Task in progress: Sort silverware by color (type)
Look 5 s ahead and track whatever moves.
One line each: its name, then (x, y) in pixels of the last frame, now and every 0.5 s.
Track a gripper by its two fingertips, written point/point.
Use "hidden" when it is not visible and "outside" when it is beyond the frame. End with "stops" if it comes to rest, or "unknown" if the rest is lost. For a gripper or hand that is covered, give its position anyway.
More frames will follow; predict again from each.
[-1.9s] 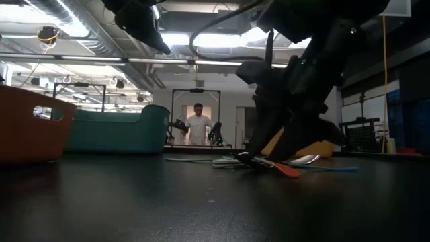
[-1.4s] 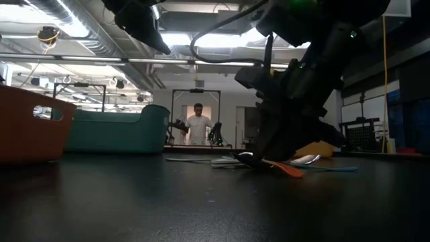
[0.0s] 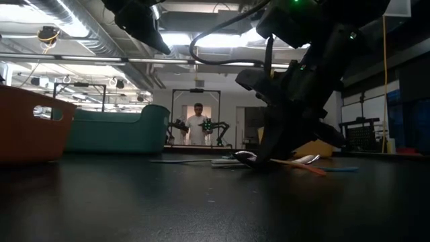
orange-handled spoon: (279, 162) (281, 123) (274, 88) (256, 63) (245, 46) (234, 29) (225, 15) hidden hidden hidden hidden
robot's left gripper: (169, 53)/(168, 53) (169, 53)/(168, 53) (169, 53)/(168, 53) (172, 51)/(172, 49) (195, 16)/(196, 10) (222, 28)/(225, 18) (229, 26)/(234, 16) (236, 39)/(241, 31) (236, 33)/(240, 28) (237, 32)/(237, 31) (236, 32)/(236, 32)
robot's right gripper: (261, 166)/(261, 167) (267, 139)/(267, 139) (266, 88)/(266, 88) (230, 53)/(230, 53) (222, 16)/(222, 16) (223, 12)/(223, 12) (225, 12)/(225, 12) (224, 11)/(224, 11) (224, 17)/(224, 17) stops

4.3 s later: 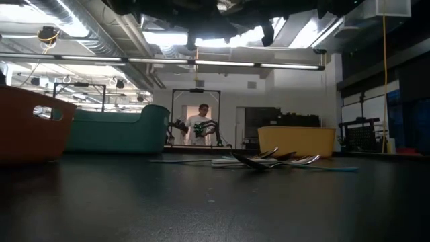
orange-handled spoon: hidden hidden hidden hidden hidden hidden hidden hidden (280, 73) (280, 81) (275, 90)
robot's left gripper: (237, 32)/(238, 30) (236, 32)/(236, 32) (236, 32)/(236, 32) (236, 32)/(236, 32) (234, 28)/(234, 28) (245, 11)/(245, 11) (271, 40)/(271, 40) (278, 88)/(278, 88) (280, 83)/(280, 83) (276, 100)/(276, 100) (265, 114)/(265, 114)
robot's right gripper: (224, 17)/(224, 17) (224, 17)/(224, 17) (223, 16)/(224, 17) (223, 16)/(227, 24) (262, 20)/(265, 26) (290, 12)/(292, 19) (307, 1)/(308, 8) (313, 10)/(315, 17) (313, 13)/(315, 19) (316, 22)/(318, 27) (311, 35)/(314, 39)

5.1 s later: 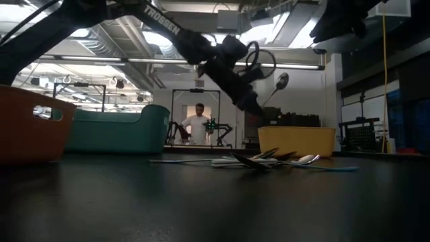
orange-handled spoon: (274, 92) (274, 88) (275, 83) (274, 84) (273, 87) (273, 93) (275, 96) (272, 104) (269, 116) (272, 125) (278, 132)
robot's left gripper: (264, 112)/(264, 112) (268, 93)/(268, 93) (268, 101)/(268, 101) (267, 102)/(267, 102) (268, 102)/(268, 102) (269, 101)/(269, 101) (269, 101)/(269, 101) (266, 105)/(266, 105) (259, 116)/(259, 116) (258, 118)/(258, 118) (263, 112)/(265, 112)
robot's right gripper: (310, 37)/(313, 41) (308, 37)/(312, 42) (306, 43)/(310, 46) (281, 46)/(285, 49) (278, 63)/(283, 64) (285, 79)/(290, 79) (288, 89)/(293, 89) (288, 61)/(293, 62) (284, 59)/(288, 62) stops

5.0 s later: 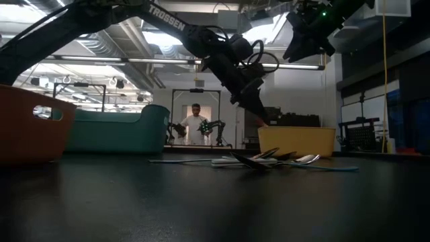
blue-handled fork: (216, 159) (216, 159) (216, 159) (216, 159) (216, 159) (216, 159) (216, 159) (216, 159) (216, 159) (219, 128) (221, 96)
robot's left gripper: (263, 112)/(265, 112) (262, 108)/(264, 108) (256, 84)/(258, 83) (241, 61)/(242, 58) (223, 58)/(224, 53) (222, 107)/(222, 106) (220, 146)/(220, 146) (220, 158)/(221, 160) (212, 166)/(212, 167) (218, 163)/(218, 164) (232, 134)/(232, 134)

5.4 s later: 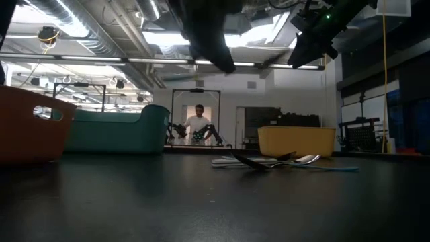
robot's left gripper: (233, 73)/(233, 73) outside outside outside outside outside outside outside outside outside outside
robot's right gripper: (288, 65)/(292, 67) (288, 65)/(292, 68) (293, 69)/(297, 72) (293, 70)/(297, 72) (287, 60)/(289, 65) (290, 55)/(289, 61) (313, 57)/(308, 65) (317, 76)/(312, 84) (332, 130)/(325, 133) (324, 161)/(317, 162) (318, 168)/(312, 168)

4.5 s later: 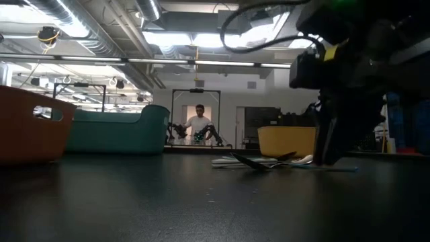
blue-handled spoon: (292, 165) (287, 165) (284, 165) (284, 165) (284, 165) (285, 165) (266, 150) (232, 109) (216, 113) (220, 160) (220, 163)
robot's left gripper: outside outside outside outside outside outside outside outside outside (157, 10)/(160, 2) outside
robot's right gripper: (325, 164)/(317, 164) (317, 168)/(311, 167) (307, 159)/(300, 159) (306, 159)/(299, 159) (307, 174)/(301, 172) (307, 178)/(306, 178) (288, 153)/(288, 153) (253, 104)/(253, 104) (231, 72)/(231, 72) (242, 84)/(242, 84) (281, 57)/(281, 57)

